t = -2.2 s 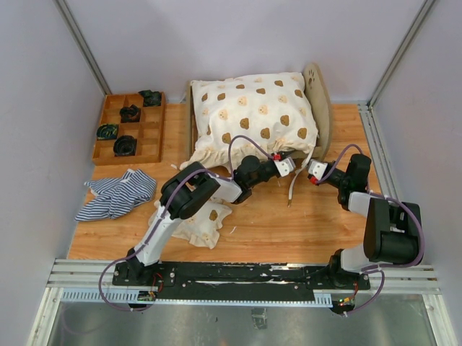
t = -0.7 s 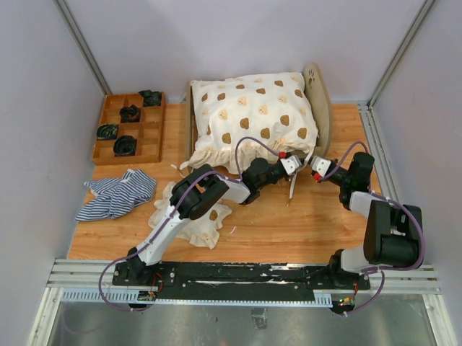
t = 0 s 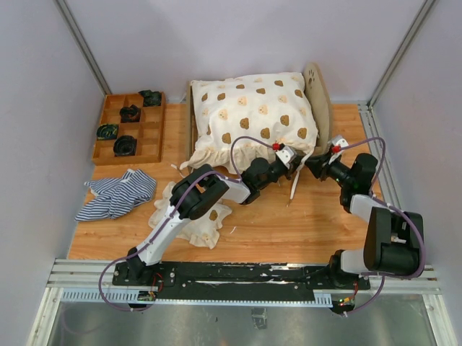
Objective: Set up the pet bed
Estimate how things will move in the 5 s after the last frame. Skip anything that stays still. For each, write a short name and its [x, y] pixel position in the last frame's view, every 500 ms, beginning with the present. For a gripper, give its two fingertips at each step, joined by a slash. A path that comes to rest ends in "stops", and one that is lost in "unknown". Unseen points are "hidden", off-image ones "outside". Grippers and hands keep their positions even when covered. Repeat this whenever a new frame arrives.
robot's left gripper: [305, 159]/[305, 159] [303, 157]/[303, 157] [300, 162]/[300, 162] [300, 159]/[300, 159] [296, 146]/[296, 146] [283, 147]/[283, 147] [273, 143]/[273, 143] [264, 154]/[264, 154] [261, 152]/[261, 152] stops
robot's right gripper: [304, 161]/[307, 158] [304, 172]/[308, 173] [294, 185]/[299, 187] [288, 183]/[291, 184] [308, 178]/[308, 178] [321, 169]/[322, 169] [330, 162]/[330, 162] [332, 160]/[333, 160] [337, 155]/[337, 155] [342, 155]/[342, 156] [341, 158]/[341, 158]

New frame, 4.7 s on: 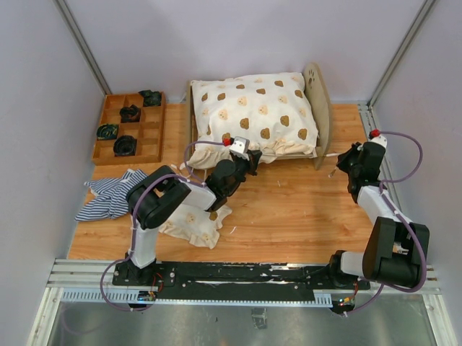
robot's left gripper: [260, 151]/[260, 151] [256, 157]/[261, 159] [252, 166]/[266, 176] [216, 157]/[239, 165] [197, 164]/[220, 172] [195, 170]/[217, 180] [197, 171]/[221, 176] [229, 163]/[243, 165] [245, 163]/[257, 164] stops
robot's right gripper: [341, 156]/[342, 156] [336, 159]/[342, 163] [320, 157]/[326, 159] [270, 152]/[277, 151] [248, 147]/[255, 143] [257, 170]/[262, 168] [278, 163]/[286, 160] [305, 162]/[311, 163] [307, 151]/[311, 154] [306, 149]/[310, 152] [307, 150]/[307, 150]

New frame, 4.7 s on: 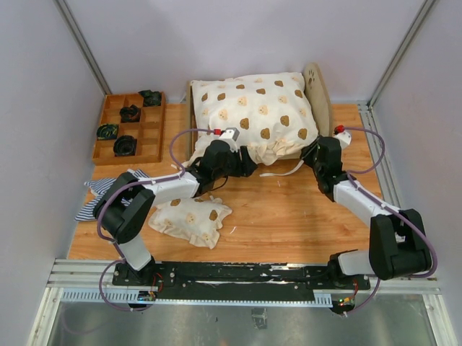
robot's left gripper: [245, 164]/[257, 165] [241, 162]/[252, 162] [237, 164]/[248, 164] [234, 164]/[244, 164] [229, 158]/[240, 159] [237, 166]/[248, 167] [246, 165]/[258, 166] [252, 163]/[265, 161] [253, 161]/[261, 159] [257, 160]/[257, 160] [253, 164]/[253, 164]
robot's right gripper: [304, 149]/[310, 152] [314, 151]/[315, 151] [323, 157]/[324, 158] [326, 155]/[332, 157] [295, 166]/[304, 166] [281, 159]/[290, 159] [282, 151]/[288, 151] [287, 153]/[290, 153] [292, 157]/[305, 157] [298, 164]/[302, 164] [321, 157]/[322, 157]

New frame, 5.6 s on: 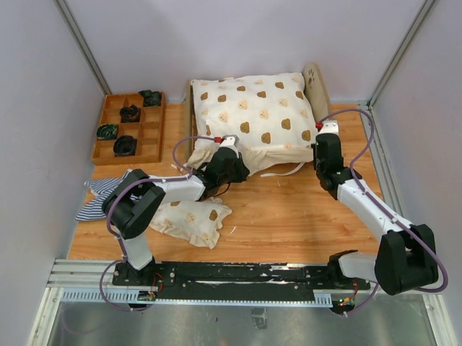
robot's left gripper: [249, 171]/[249, 171] [235, 172]/[248, 172] [193, 156]/[211, 154] [190, 162]/[202, 162] [190, 166]/[190, 166] [189, 173]/[196, 172] [172, 166]/[195, 160] [136, 152]/[162, 151] [119, 159]/[146, 157] [116, 162]/[143, 160] [119, 163]/[146, 160]
robot's right gripper: [326, 157]/[326, 157] [313, 165]/[326, 165] [311, 152]/[324, 153] [308, 159]/[319, 160] [318, 164]/[319, 164] [317, 165]/[320, 165] [282, 169]/[295, 168] [220, 201]/[231, 193] [185, 212]/[194, 199] [183, 217]/[190, 204] [191, 210]/[192, 209]

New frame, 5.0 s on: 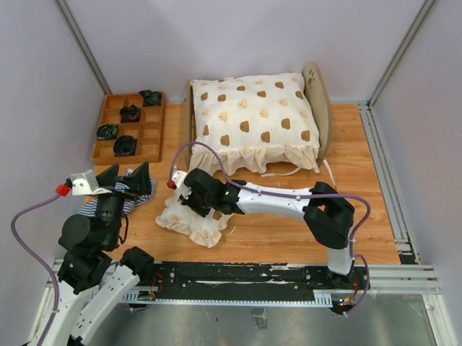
small bear-print pillow: [194, 216] [238, 162] [277, 112] [288, 97] stops
robot's left gripper: [120, 163]/[147, 160] [145, 165]/[171, 164] [164, 169]/[189, 173] [164, 169]/[189, 174] [165, 169]/[189, 174] [165, 169]/[190, 174] [165, 169]/[190, 174] [164, 169]/[189, 172] [161, 167]/[186, 167] [161, 162]/[185, 163] [156, 161]/[180, 164]
robot's right gripper: [193, 209]/[193, 208] [234, 164]/[234, 164] [283, 98]/[284, 98] [293, 87]/[294, 87] [286, 94]/[300, 91] [294, 81]/[305, 78] [290, 96]/[293, 95] [291, 100]/[303, 97] [296, 144]/[313, 141] [300, 175]/[317, 172] [300, 178]/[317, 177]

